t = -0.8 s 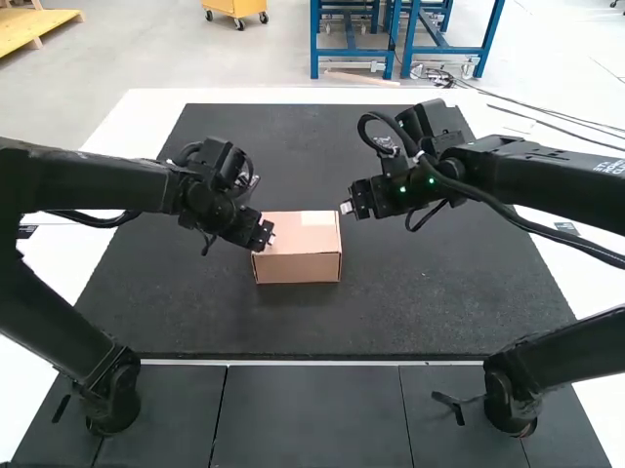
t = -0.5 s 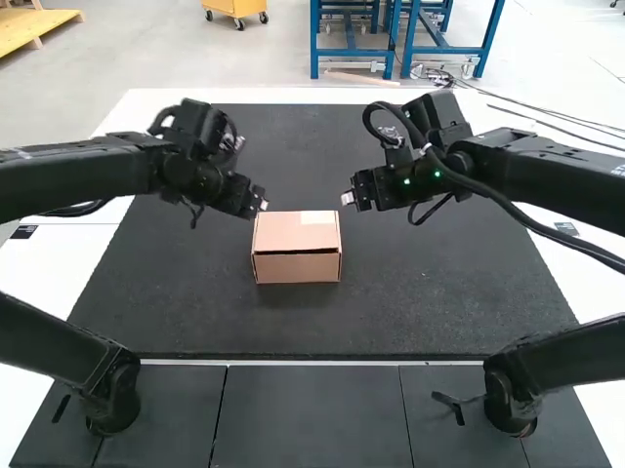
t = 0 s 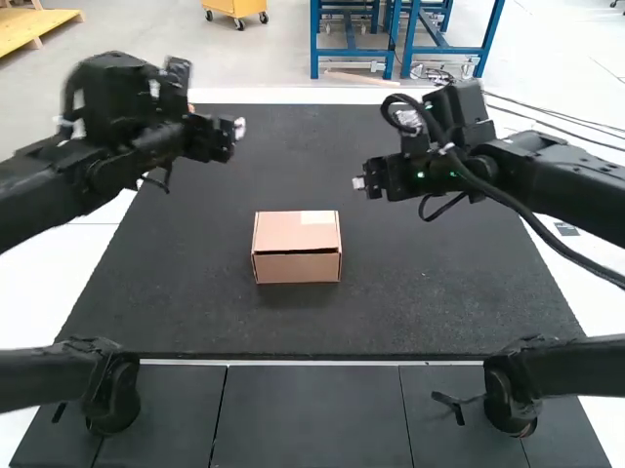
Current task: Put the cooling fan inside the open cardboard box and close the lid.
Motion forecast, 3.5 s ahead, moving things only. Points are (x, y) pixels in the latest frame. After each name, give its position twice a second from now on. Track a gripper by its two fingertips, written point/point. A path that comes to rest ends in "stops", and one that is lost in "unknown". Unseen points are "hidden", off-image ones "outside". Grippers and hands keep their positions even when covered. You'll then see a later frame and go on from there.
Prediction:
left gripper: (242, 123)/(227, 121) (206, 134)/(165, 134) (176, 146)/(115, 149) (170, 165)/(112, 166) (175, 185)/(118, 185) (178, 206)/(165, 206) (175, 214)/(174, 214) (164, 212)/(163, 212)
right gripper: (355, 182)/(369, 178) (401, 188)/(433, 187) (439, 195)/(486, 197) (448, 209)/(497, 211) (457, 198)/(507, 201) (461, 210)/(512, 212) (466, 217)/(518, 219) (468, 217)/(519, 219)

